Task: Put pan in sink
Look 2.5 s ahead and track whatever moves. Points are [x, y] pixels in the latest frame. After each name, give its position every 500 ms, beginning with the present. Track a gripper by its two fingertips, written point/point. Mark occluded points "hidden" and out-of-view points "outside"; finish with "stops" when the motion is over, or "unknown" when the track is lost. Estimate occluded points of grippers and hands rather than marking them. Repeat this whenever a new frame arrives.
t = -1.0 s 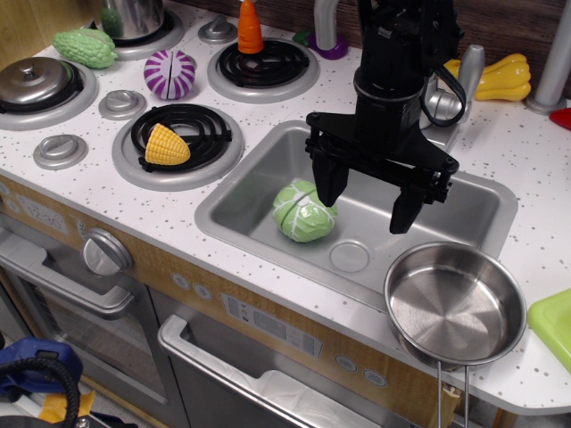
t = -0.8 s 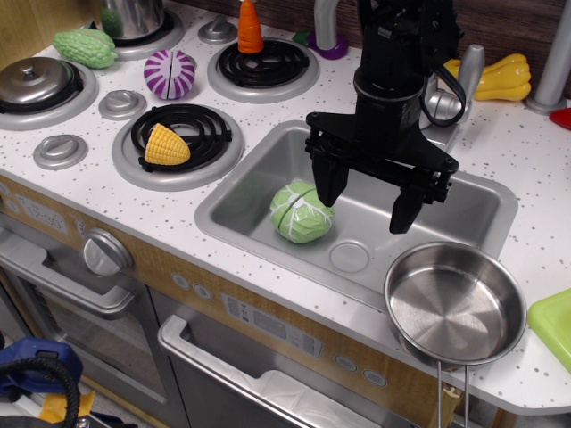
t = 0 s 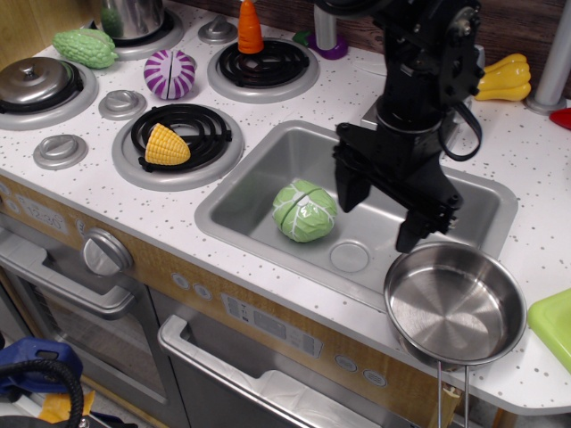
steel pan with wire handle: [454, 309] [454, 309] [454, 309] [447, 299] [413, 247] [393, 196]
black robot gripper: [347, 211]/[402, 251] [368, 231]/[424, 269] [381, 257]/[436, 293] [393, 267]/[410, 279] [360, 214]/[370, 219] [345, 167]/[354, 171]

